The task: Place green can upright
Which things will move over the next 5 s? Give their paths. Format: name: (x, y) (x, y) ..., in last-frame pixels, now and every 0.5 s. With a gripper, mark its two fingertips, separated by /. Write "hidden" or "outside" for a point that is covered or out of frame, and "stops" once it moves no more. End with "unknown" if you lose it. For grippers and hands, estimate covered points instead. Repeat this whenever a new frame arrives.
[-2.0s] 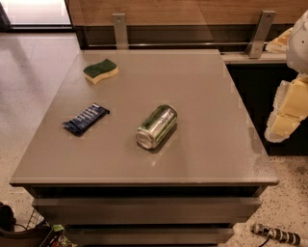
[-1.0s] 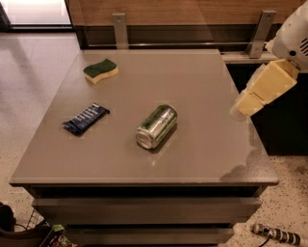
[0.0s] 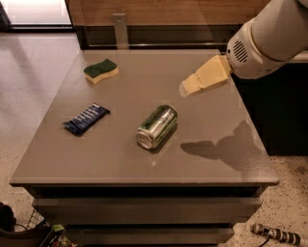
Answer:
robot gripper: (182, 93)/(253, 69) (180, 88)/(256, 77) (175, 82)/(254, 83) (166, 88)/(251, 94) (162, 90)/(249, 107) (152, 87)/(231, 110) (141, 84)/(214, 114) (138, 90)/(212, 121) (135, 95)/(210, 128) (134, 100)/(209, 134) (138, 105)/(208, 140)

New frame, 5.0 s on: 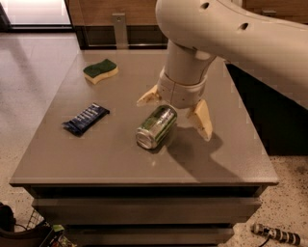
green can: (157, 126) (157, 126) (155, 126) (154, 125) (154, 123) (162, 101) (168, 80) (175, 72) (173, 58) (168, 55) (167, 54)
robot gripper: (138, 105)/(208, 140) (140, 108)/(194, 136) (144, 113)/(178, 130) (144, 113)/(174, 128) (144, 111)/(174, 125) (151, 88)/(180, 101) (155, 66)/(185, 78) (163, 60)/(188, 70) (164, 45)/(183, 53) (157, 42)/(176, 47) (156, 41)/(175, 45)

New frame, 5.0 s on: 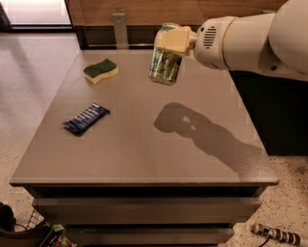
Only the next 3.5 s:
green can: (167, 54) (166, 56) (164, 71) (163, 89) (161, 102) (158, 112) (157, 119) (156, 119)
robot gripper: (156, 41)/(175, 45) (154, 48)/(173, 45) (151, 67)/(172, 55) (150, 89)/(172, 72) (148, 103)/(171, 84) (146, 113)/(169, 94) (145, 120)/(168, 100) (144, 120)/(167, 101)

